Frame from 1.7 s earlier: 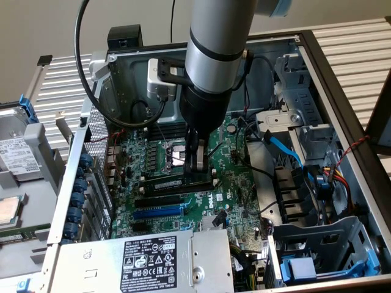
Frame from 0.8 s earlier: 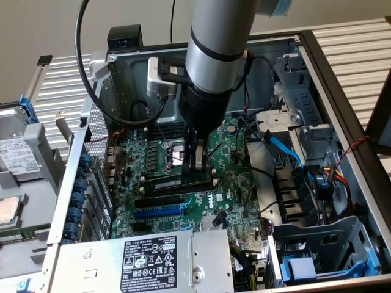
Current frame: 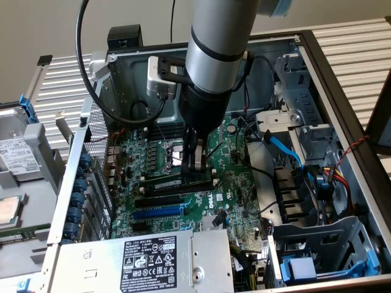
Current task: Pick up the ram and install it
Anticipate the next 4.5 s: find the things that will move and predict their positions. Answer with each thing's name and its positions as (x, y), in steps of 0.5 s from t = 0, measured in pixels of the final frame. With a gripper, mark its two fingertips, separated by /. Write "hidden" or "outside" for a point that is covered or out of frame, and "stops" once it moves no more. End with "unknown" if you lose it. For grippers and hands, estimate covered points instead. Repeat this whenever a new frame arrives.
robot gripper: (195, 178)/(194, 174) (195, 178)/(194, 174) (195, 178)/(194, 173) (195, 179)/(194, 172) (195, 179)/(194, 170) (195, 179)/(195, 170) (195, 178)/(195, 169) (196, 177)/(195, 168) (197, 175)/(196, 166) (198, 173)/(197, 164)

